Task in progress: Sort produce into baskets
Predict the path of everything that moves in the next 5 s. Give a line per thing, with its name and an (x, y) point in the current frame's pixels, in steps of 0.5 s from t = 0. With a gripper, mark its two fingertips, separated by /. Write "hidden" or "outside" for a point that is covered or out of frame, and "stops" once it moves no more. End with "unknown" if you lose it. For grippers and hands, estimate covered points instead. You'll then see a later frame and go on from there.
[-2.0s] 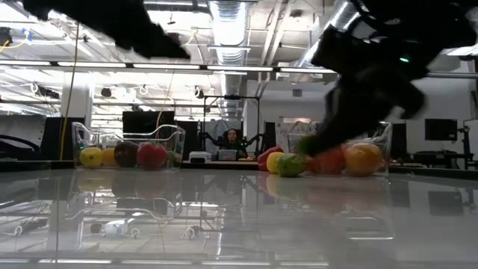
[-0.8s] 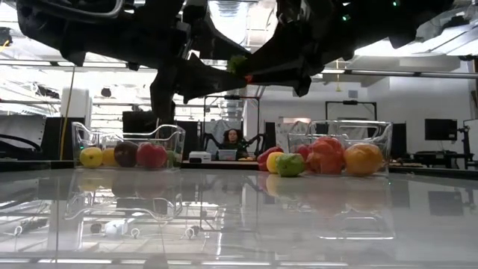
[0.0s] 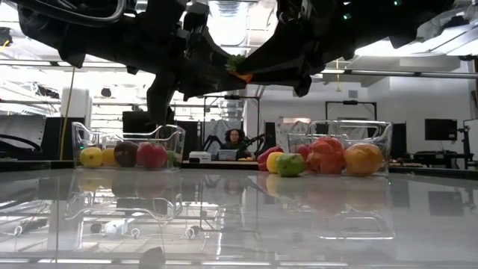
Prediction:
strawberry with green leaves: (240, 70) (240, 70) (240, 71) (202, 73) hidden hidden hidden (167, 160) stops
robot's left gripper: (249, 74)/(247, 83) (249, 74)/(247, 84) (248, 76)/(247, 85) (210, 78)/(211, 84) (162, 100)/(168, 104) (159, 102)/(173, 110) (227, 114)/(237, 123) (292, 139)/(309, 137) (286, 155)/(301, 167) (284, 145)/(299, 151) (279, 153)/(298, 156)
robot's right gripper: (240, 71)/(243, 82) (239, 71)/(244, 87) (245, 70)/(252, 92) (276, 77)/(282, 92) (274, 103)/(282, 116) (272, 97)/(280, 112) (300, 68)/(307, 82) (324, 74)/(329, 85) (326, 71)/(331, 82) (330, 68)/(333, 79) (335, 64)/(336, 75)

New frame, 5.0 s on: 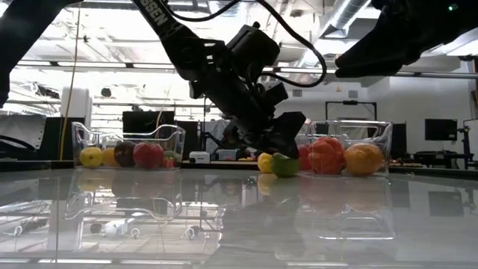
green cucumber: (284, 165) (279, 165) (277, 161) (277, 132) (301, 106) (324, 130) (330, 141) (335, 149) stops
robot's left gripper: (279, 153)/(298, 156) (267, 161)/(291, 167) (266, 170)/(277, 174) (255, 139)/(263, 143) (294, 108)/(304, 105) (303, 120)/(319, 121) (288, 126)/(304, 124) (272, 134)/(289, 134) (262, 136)/(277, 140) (274, 107)/(285, 110) (224, 44)/(231, 37)
robot's right gripper: (335, 64)/(336, 75) (334, 61)/(335, 73) (334, 61)/(335, 73) (333, 61)/(335, 73) (334, 45)/(341, 56) (340, 43)/(347, 53) (348, 36)/(356, 46) (348, 37)/(356, 46) (348, 36)/(355, 46) (351, 38)/(356, 47) (290, 87)/(298, 94)

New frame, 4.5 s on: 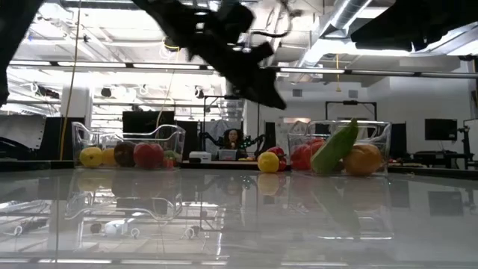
green cucumber: (335, 149) (335, 149) (335, 149) (335, 149) (335, 149) (335, 149) (340, 150) (347, 150) stops
yellow lemon: (268, 162) (274, 162) (279, 162) (285, 162) (286, 162) (287, 162) (292, 163) (296, 163) (294, 163) stops
robot's left gripper: (274, 107)/(285, 110) (224, 44)/(231, 37) (187, 1)/outside (178, 12)/outside (177, 15)/(176, 2) (177, 17)/(176, 3) (177, 17)/(176, 4) (177, 18)/(176, 5) (176, 20)/(175, 7) stops
robot's right gripper: (351, 38)/(356, 47) (290, 87)/(298, 94) (253, 131)/(261, 128) (268, 166)/(274, 158) (275, 152)/(274, 143) (280, 155)/(282, 146) (285, 173)/(283, 163) (280, 161)/(277, 149) (293, 160)/(289, 148) (294, 159)/(283, 143) (299, 171)/(290, 159)

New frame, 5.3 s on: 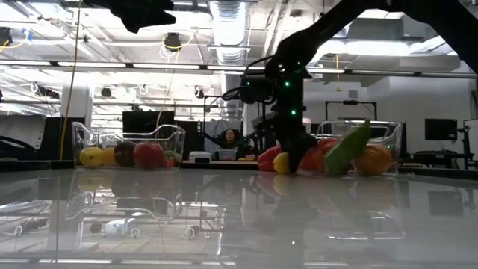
yellow lemon: (288, 163) (271, 125) (238, 92) (227, 85) (217, 80) (210, 85) (186, 89) (152, 95) (131, 122) (111, 154) (114, 156)
robot's left gripper: (176, 21)/(174, 9) (176, 20)/(174, 9) (175, 46)/(173, 37) (195, 74)/(199, 55) (217, 86)/(226, 67) (219, 88)/(227, 75) (199, 90)/(208, 85) (147, 94)/(158, 97) (143, 107)/(157, 112) (147, 95)/(163, 97) (154, 79)/(167, 77)
robot's right gripper: (292, 170)/(287, 161) (281, 133)/(278, 126) (236, 99)/(239, 99) (218, 83)/(225, 74) (208, 88)/(216, 78) (204, 87)/(211, 76) (221, 67)/(232, 46) (245, 92)/(253, 80) (255, 112)/(263, 100) (259, 132)/(268, 123) (262, 150)/(269, 140)

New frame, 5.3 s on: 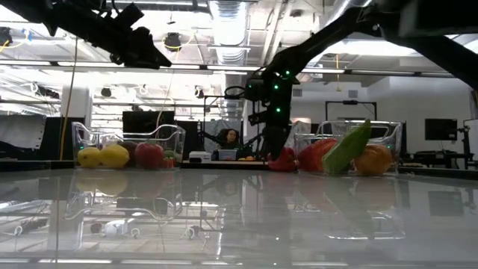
red bell pepper: (282, 159) (278, 159) (267, 132) (303, 135) (338, 139) (346, 142) (347, 145) stops
robot's left gripper: (160, 69)/(171, 67) (160, 69)/(171, 67) (160, 65)/(170, 62) (158, 62)/(168, 55) (168, 47)/(175, 35) (146, 73)/(147, 55) (133, 81)/(130, 62) (133, 84)/(126, 61) stops
robot's right gripper: (272, 159)/(277, 152) (274, 160)/(279, 154) (265, 133)/(269, 130) (288, 102)/(293, 101) (325, 112)/(336, 111) (325, 72)/(334, 87) (339, 69)/(342, 87) (346, 62)/(346, 83) (346, 91)/(349, 109) (351, 113)/(352, 119) (351, 113)/(352, 119)

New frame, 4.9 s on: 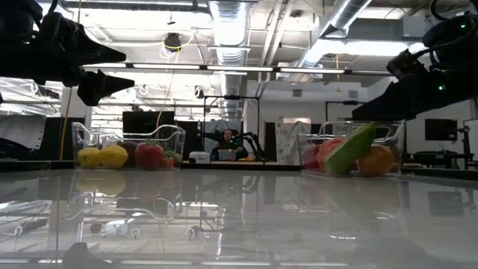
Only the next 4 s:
robot's right gripper: (351, 113)/(352, 118) (351, 113)/(352, 118) (352, 66)/(356, 79) (363, 65)/(364, 78) (364, 71)/(363, 84) (365, 76)/(363, 88) stops

